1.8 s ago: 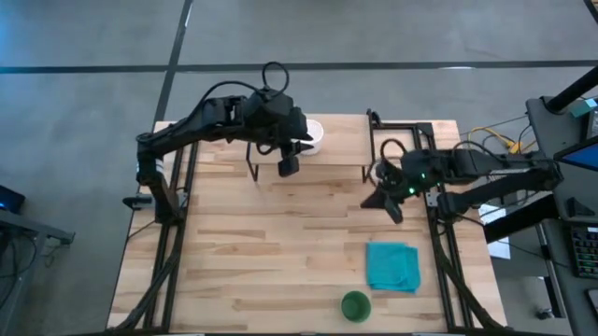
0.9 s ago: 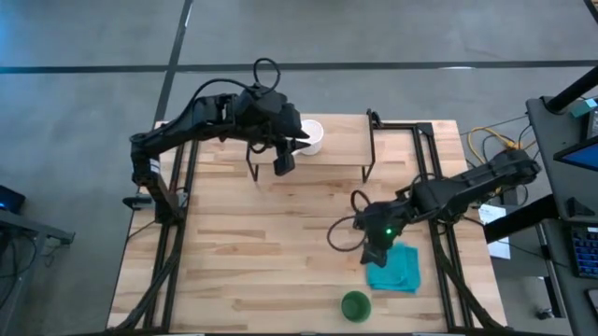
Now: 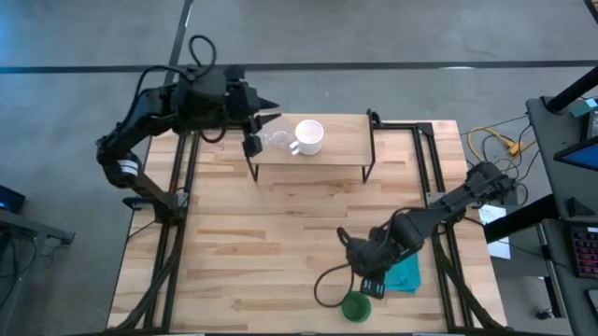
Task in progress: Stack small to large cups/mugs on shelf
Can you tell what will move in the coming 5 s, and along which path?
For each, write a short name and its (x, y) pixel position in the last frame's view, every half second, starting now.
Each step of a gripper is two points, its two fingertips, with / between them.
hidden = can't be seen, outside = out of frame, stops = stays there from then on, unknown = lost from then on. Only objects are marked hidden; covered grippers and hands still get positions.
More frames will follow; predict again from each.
green plastic cup: (355, 306) (355, 306) (355, 306) (355, 306) (360, 275) (358, 229) (351, 168) (359, 141) (361, 136) stops
robot's left gripper: (278, 106)/(280, 113) (269, 102)/(271, 109) (269, 102)/(271, 109) (269, 102)/(271, 109) (269, 101)/(271, 108) (266, 97)/(268, 103) (256, 91)/(259, 97) (302, 110)/(304, 116) (333, 110)/(335, 116) (306, 85)/(309, 91) (283, 77)/(286, 83)
robot's right gripper: (366, 279)/(367, 272) (364, 292)/(366, 286) (363, 296)/(365, 290) (360, 298)/(362, 292) (360, 282)/(360, 281) (356, 219)/(356, 219) (359, 153)/(359, 153) (367, 132)/(367, 132) (370, 125)/(370, 125) (367, 123)/(367, 123) (363, 125)/(363, 125)

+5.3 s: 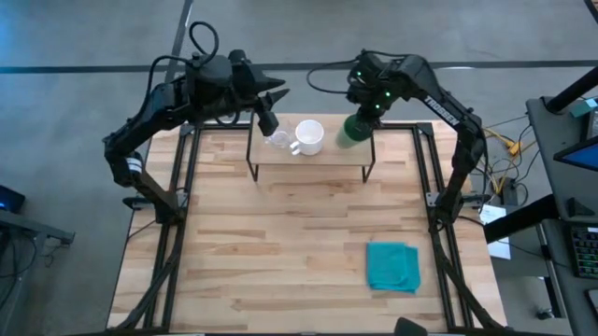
robot's left gripper: (284, 82)/(287, 88) (284, 82)/(288, 88) (284, 84)/(287, 90) (283, 86)/(286, 92) (283, 86)/(286, 92) (283, 86)/(286, 92) (283, 86)/(286, 92) (283, 86)/(286, 92) (283, 85)/(286, 91) (263, 83)/(266, 89) (258, 87)/(262, 93)
robot's right gripper: (358, 121)/(358, 121) (356, 123)/(356, 123) (356, 123)/(356, 123) (356, 122)/(356, 122) (356, 124)/(356, 124) (356, 124)/(356, 124) (356, 125)/(357, 124) (356, 125)/(358, 122) (352, 109)/(354, 106) (340, 139)/(341, 138) (312, 158)/(312, 158)

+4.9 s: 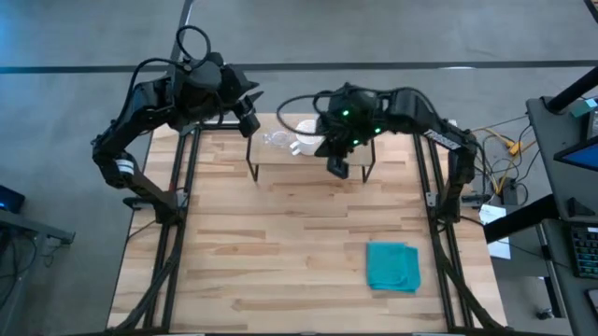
robot's left gripper: (258, 85)/(262, 90) (253, 95)/(256, 101) (247, 92)/(250, 98) (241, 90)/(244, 95) (241, 90)/(244, 96) (241, 90)/(245, 96) (241, 90)/(245, 96) (241, 89)/(245, 95) (231, 96)/(234, 101) (208, 104)/(212, 109) (161, 101)/(165, 105)
robot's right gripper: (316, 155)/(316, 155) (295, 160)/(295, 160) (287, 150)/(287, 150) (288, 141)/(288, 141) (293, 142)/(293, 142) (297, 141)/(297, 141) (299, 139)/(299, 139) (299, 139)/(299, 139) (336, 121)/(336, 121) (393, 121)/(393, 121) (411, 121)/(411, 121)

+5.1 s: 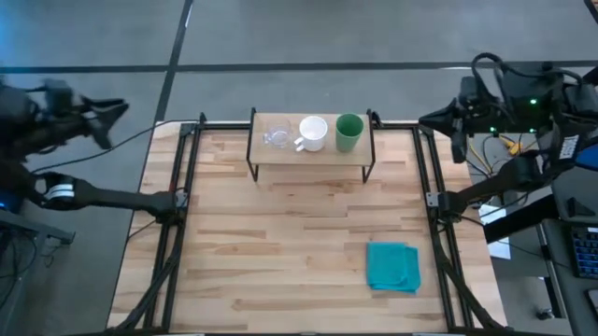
robot's left gripper: (150, 101)/(154, 104) (145, 120)/(148, 123) (179, 146)/(180, 151) (189, 160)/(189, 165) (210, 168)/(210, 172) (224, 173)/(223, 178) (229, 179)/(228, 183) (233, 186)/(232, 190) (237, 186)/(236, 190) stops
robot's right gripper: (417, 120)/(417, 120) (425, 132)/(425, 132) (409, 159)/(409, 159) (406, 175)/(406, 175) (401, 184)/(401, 184) (390, 189)/(390, 189) (390, 189)/(390, 189) (389, 189)/(388, 189) (386, 191)/(386, 191) (379, 194)/(379, 194) (377, 196)/(377, 196)

